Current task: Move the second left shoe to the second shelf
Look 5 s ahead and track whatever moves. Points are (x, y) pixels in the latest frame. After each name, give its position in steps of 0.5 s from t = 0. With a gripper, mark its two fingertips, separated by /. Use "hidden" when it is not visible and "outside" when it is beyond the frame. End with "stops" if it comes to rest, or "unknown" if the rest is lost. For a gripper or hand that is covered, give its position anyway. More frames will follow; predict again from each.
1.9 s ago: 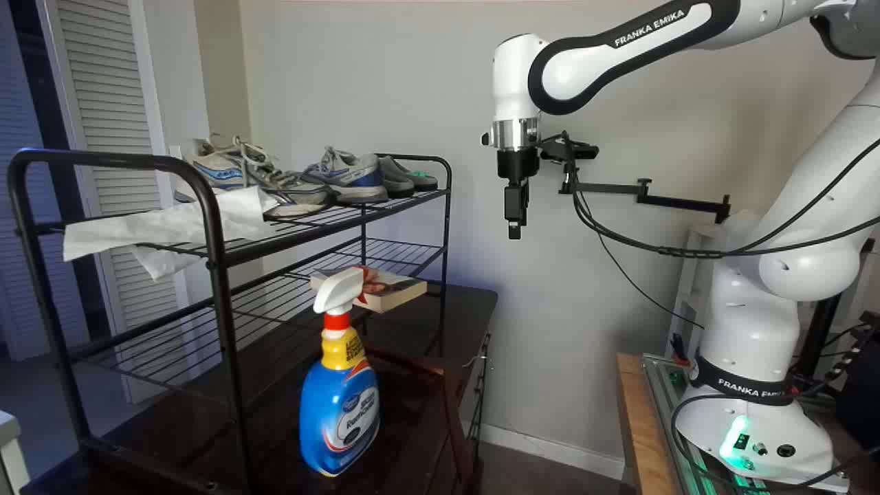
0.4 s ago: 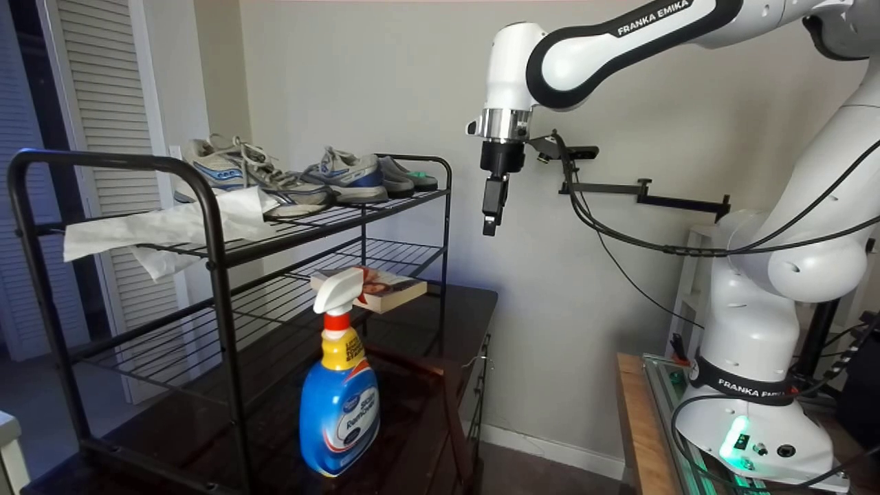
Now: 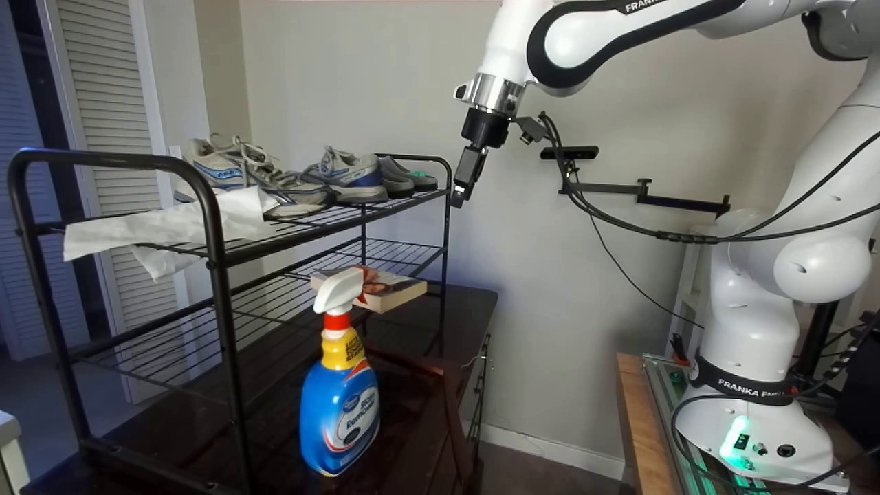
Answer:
gray and blue sneaker: (346, 179) (346, 179) (346, 179) (346, 179) (348, 179) (348, 179) (346, 179) (345, 179) (345, 179) (362, 171) (385, 159)
gripper: (464, 200)/(455, 207) (425, 168)/(414, 171) (391, 150)/(373, 156) (375, 161)/(354, 168) (380, 165)/(356, 170) (385, 178)/(363, 187) (378, 178)/(358, 187) (376, 174)/(355, 183) (373, 177)/(356, 183) (391, 164)/(376, 170) (419, 141)/(406, 147)

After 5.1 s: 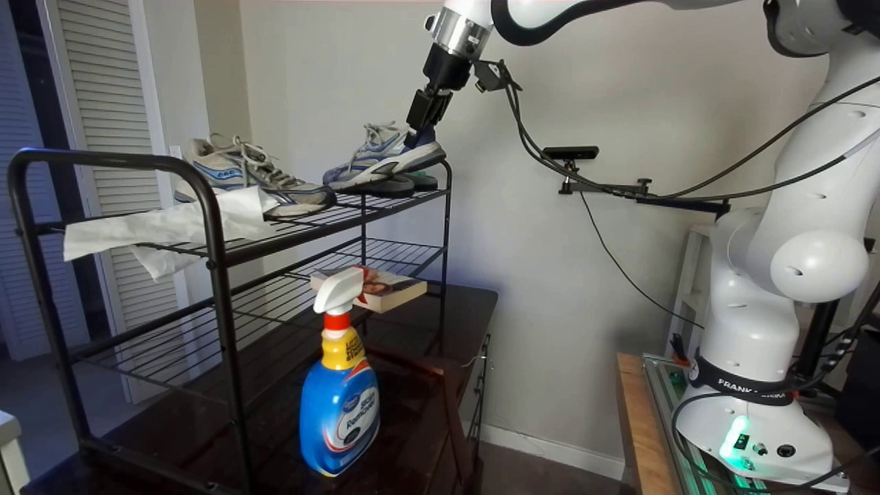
gray and blue sneaker: (388, 157) (417, 141) (471, 152) (507, 181) (507, 199) (506, 217) (503, 225) (491, 219) (475, 215) stops
gripper: (421, 140)/(409, 146) (450, 125)/(441, 129) (507, 130)/(502, 133) (536, 150)/(535, 155) (535, 184)/(535, 190) (533, 193)/(532, 198) (531, 201)/(526, 203) (522, 200)/(518, 202) (504, 194)/(498, 198) (500, 199)/(494, 204) (498, 197)/(491, 200)

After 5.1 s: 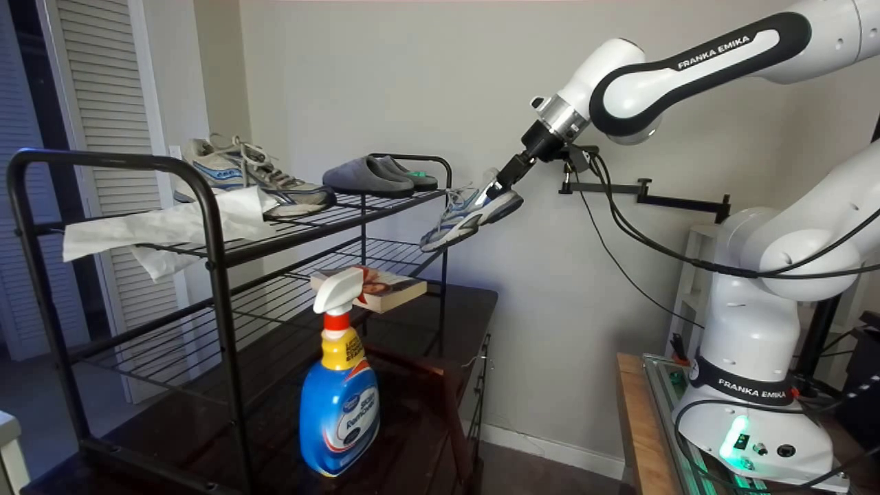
gray and blue sneaker: (470, 216) (462, 218) (454, 220) (447, 221) (443, 221) (436, 227) (429, 230) (422, 232) (417, 229) stops
gripper: (497, 195)/(489, 198) (485, 199)/(477, 202) (478, 202)/(469, 205) (473, 194)/(463, 194) (473, 202)/(464, 201) (464, 212)/(457, 212) (458, 215)/(449, 215) (451, 220)/(440, 219) (446, 221)/(434, 221) (446, 219)/(433, 220) (441, 225)/(428, 227)

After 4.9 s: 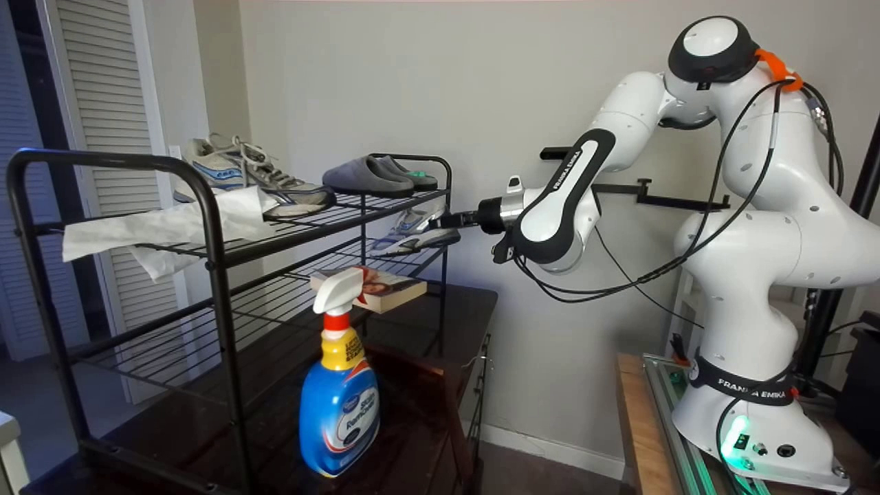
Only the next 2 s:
gray and blue sneaker: (415, 234) (403, 237) (390, 241) (386, 246) (384, 249)
gripper: (443, 223)/(429, 224) (431, 230)/(416, 233) (417, 233)/(400, 240) (420, 245)/(401, 259) (438, 253)/(420, 270)

